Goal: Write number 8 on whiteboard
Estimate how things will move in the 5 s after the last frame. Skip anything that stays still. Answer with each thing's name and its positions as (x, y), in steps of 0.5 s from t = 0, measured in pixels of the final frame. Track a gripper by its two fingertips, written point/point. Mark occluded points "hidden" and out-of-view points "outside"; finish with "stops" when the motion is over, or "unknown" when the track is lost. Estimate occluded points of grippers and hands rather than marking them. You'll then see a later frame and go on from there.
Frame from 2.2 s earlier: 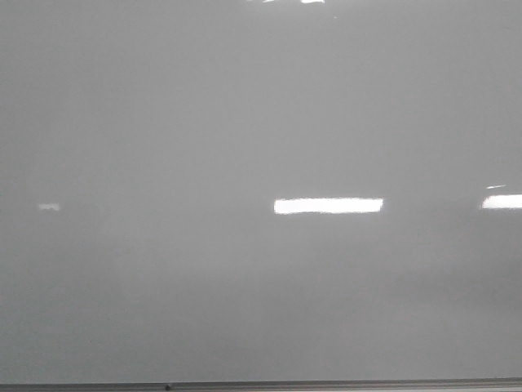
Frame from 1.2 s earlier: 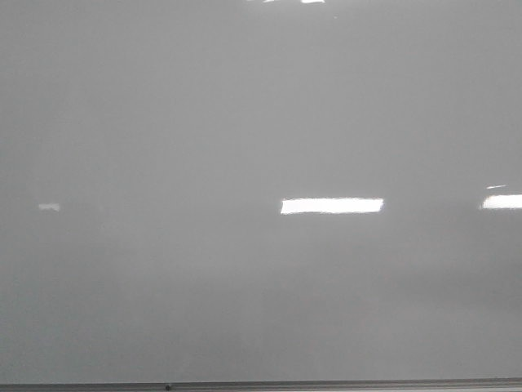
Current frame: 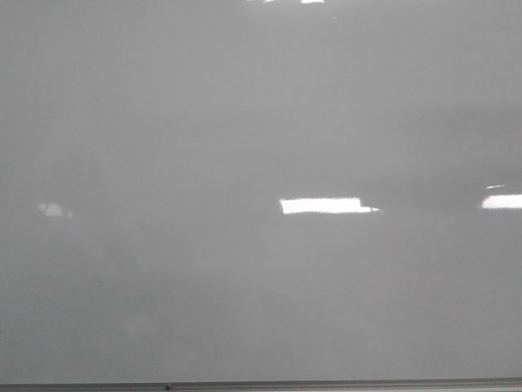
black whiteboard marker with red attachment: hidden hidden hidden hidden hidden hidden hidden (79, 83) (184, 94) (194, 97) (202, 98)
robot's left gripper: outside outside outside outside outside outside outside (65, 170)/(71, 179) (194, 221)/(200, 242) (198, 218)/(203, 239) (202, 183)/(222, 238)
robot's right gripper: outside outside outside outside outside outside outside outside (281, 10)/(312, 7) (176, 71)/(202, 63) (199, 71)/(213, 66)

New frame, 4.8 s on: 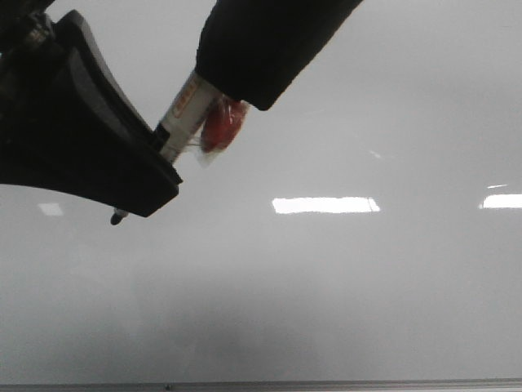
black whiteboard marker with red attachment: (194, 97) (214, 98) (233, 99) (251, 101) (225, 154) (257, 174) (253, 230) (255, 192) (257, 154) (252, 128) (182, 119)
robot's left gripper: (199, 218)/(205, 240) (152, 170)/(173, 208) outside outside outside stops
robot's right gripper: (185, 70)/(200, 65) (315, 99)/(325, 95) (349, 126)/(365, 126) (266, 80)/(281, 84) (233, 142)/(248, 143) (271, 161)/(285, 162) (264, 225)/(279, 224) (214, 206)/(229, 205) (260, 138)/(274, 139) (265, 108)/(279, 110) (203, 133)/(218, 134)

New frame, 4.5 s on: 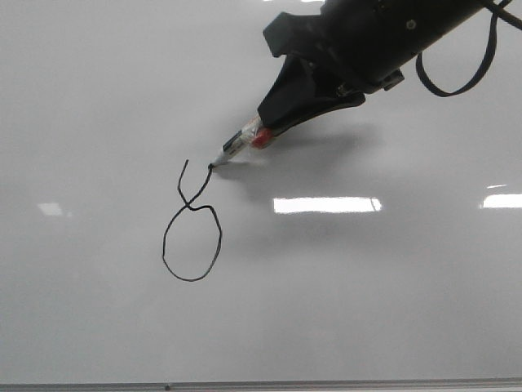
black whiteboard marker with red attachment: (256, 128) (186, 120) (115, 111) (41, 100) (10, 83) (6, 83) (49, 100) hidden hidden hidden hidden
robot's left gripper: outside outside outside outside outside outside (40, 211)/(44, 220) outside outside outside outside
robot's right gripper: (266, 111)/(281, 113) (207, 140)/(222, 140) (180, 63)/(187, 57) (28, 75)/(46, 62) outside/(1, 35) outside/(6, 40) outside outside outside outside outside

